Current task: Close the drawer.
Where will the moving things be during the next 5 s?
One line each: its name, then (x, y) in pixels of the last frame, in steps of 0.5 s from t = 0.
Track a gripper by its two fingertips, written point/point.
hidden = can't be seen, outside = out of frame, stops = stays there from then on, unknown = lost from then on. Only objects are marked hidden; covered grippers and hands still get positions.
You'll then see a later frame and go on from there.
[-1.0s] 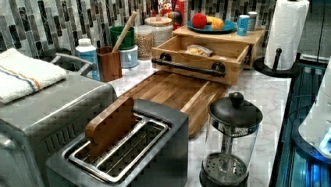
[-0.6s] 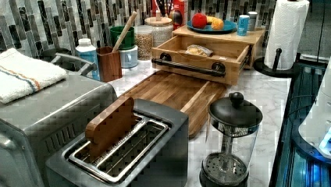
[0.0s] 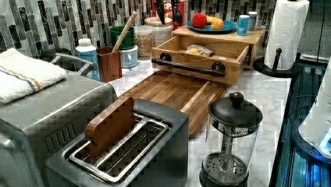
wooden drawer with black handle: (201, 58) (201, 58) (201, 58) (201, 58) (201, 58) (201, 58) (201, 58) (201, 58) (204, 55) (209, 51) (215, 46)
black robot gripper: (163, 24)/(177, 20) (166, 28)/(182, 24) (170, 34)/(177, 31) (169, 42)/(171, 41) (169, 59)/(171, 58) (175, 77)/(177, 76) (182, 86)/(184, 84) (188, 82)/(190, 80) (192, 77)/(194, 76) (193, 71)/(195, 69) (195, 65)/(197, 64)

